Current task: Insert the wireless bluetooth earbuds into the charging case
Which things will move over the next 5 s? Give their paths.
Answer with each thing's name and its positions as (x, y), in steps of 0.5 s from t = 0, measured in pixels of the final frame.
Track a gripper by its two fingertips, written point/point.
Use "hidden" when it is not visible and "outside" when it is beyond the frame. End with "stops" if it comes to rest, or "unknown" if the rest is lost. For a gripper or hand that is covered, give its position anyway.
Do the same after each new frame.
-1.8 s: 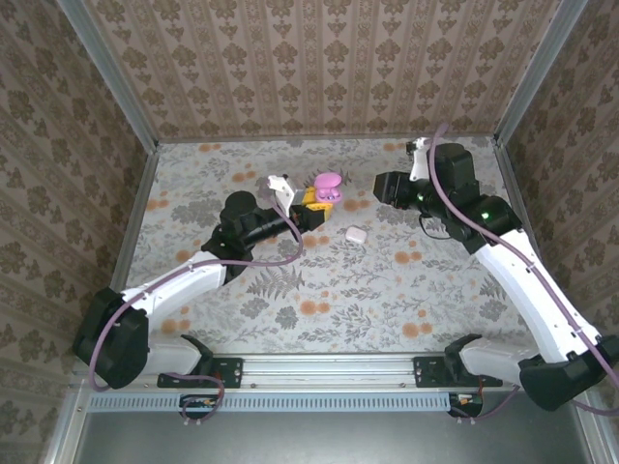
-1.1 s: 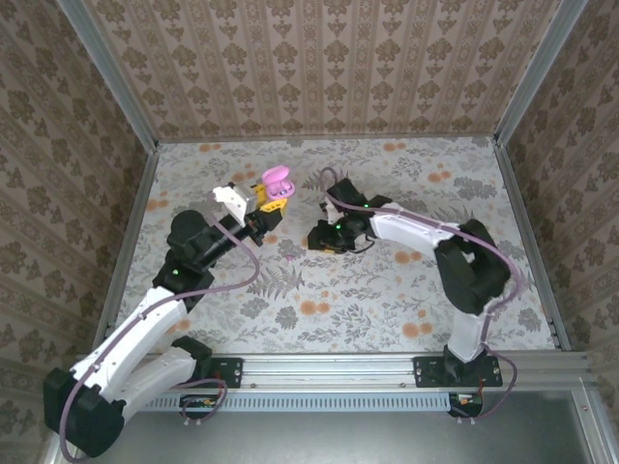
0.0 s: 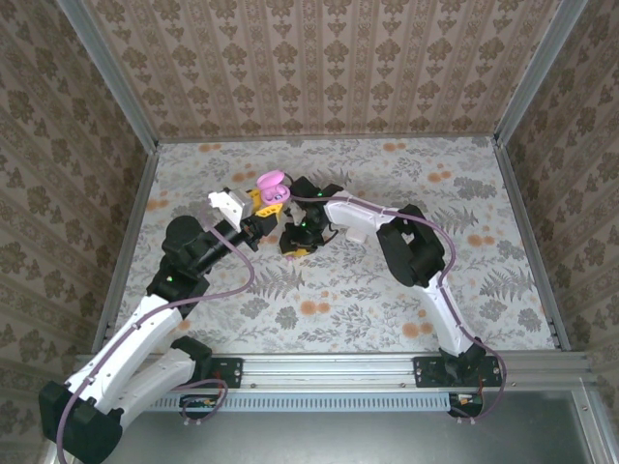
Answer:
pink charging case: (273, 187) (274, 187) (276, 188) (276, 188) (280, 188) (292, 189) (304, 190) (312, 191) stops
purple earbud: (280, 193) (281, 193) (282, 194) (282, 194) (286, 195) (298, 196) (309, 197) (318, 198) hidden hidden hidden
robot's left gripper: (269, 195)/(278, 203) (270, 195)/(279, 203) (272, 196)/(281, 204) (272, 196)/(281, 204) (275, 197)/(284, 205) (281, 197)/(289, 205) (299, 198)/(307, 206) (309, 200)/(316, 208) stops
robot's right gripper: (284, 255)/(294, 255) (284, 259)/(293, 259) (284, 260)/(293, 259) (286, 260)/(293, 259) (292, 258)/(298, 257) (316, 244)/(322, 245) (341, 204)/(348, 205) (332, 192)/(339, 191) (319, 194)/(325, 193) (312, 195)/(319, 194) (307, 198)/(314, 197)

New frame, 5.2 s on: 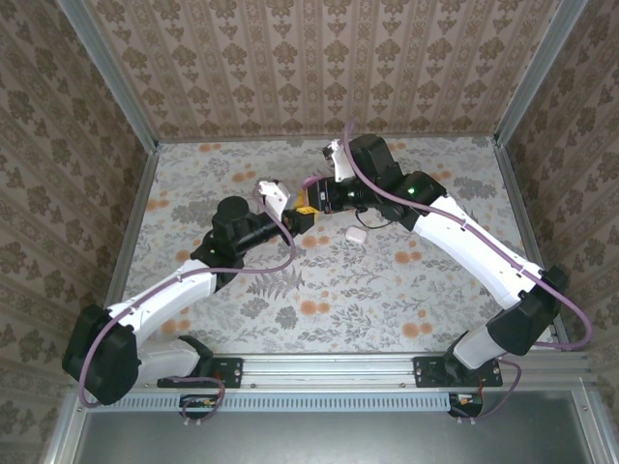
pink charging case: (314, 190) (314, 190) (314, 190) (314, 190) (314, 190) (314, 188) (316, 188) (320, 190) (328, 195) (336, 201) (341, 205)
robot's left gripper: (311, 198)/(318, 207) (311, 198)/(318, 206) (312, 198)/(319, 206) (312, 197)/(319, 205) (311, 198)/(318, 205) (312, 197)/(319, 205) (313, 195)/(320, 203) (313, 196)/(320, 204) (325, 199)/(330, 208) (336, 208)/(340, 219) (337, 210)/(341, 221)
robot's right gripper: (308, 196)/(314, 195) (308, 195)/(314, 194) (307, 196)/(313, 195) (307, 193)/(313, 192) (307, 193)/(314, 192) (306, 192)/(314, 191) (309, 190)/(318, 188) (325, 187)/(337, 184) (364, 171)/(377, 172) (354, 178)/(367, 180) (345, 184)/(357, 186)

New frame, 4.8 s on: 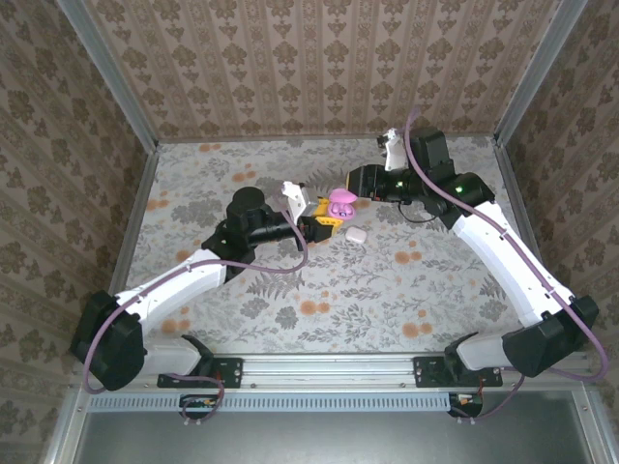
pink charging case: (341, 204) (341, 206) (340, 208) (344, 222) (357, 256) (352, 262) (351, 262) (345, 262) stops
robot's left gripper: (337, 210)/(341, 221) (337, 209)/(341, 220) (335, 208)/(339, 218) (341, 228)/(346, 237) (351, 256)/(355, 264) (346, 260)/(350, 269) (343, 258)/(349, 271) (332, 255)/(340, 272) (270, 204)/(299, 223) (188, 203)/(225, 204) (181, 217)/(216, 216)
robot's right gripper: (347, 183)/(359, 184) (345, 187)/(357, 189) (352, 192)/(365, 193) (379, 188)/(395, 192) (388, 191)/(404, 196) (391, 196)/(407, 201) (394, 200)/(410, 206) (402, 198)/(421, 205) (416, 217)/(449, 222) (409, 218)/(442, 216) (415, 216)/(448, 216)

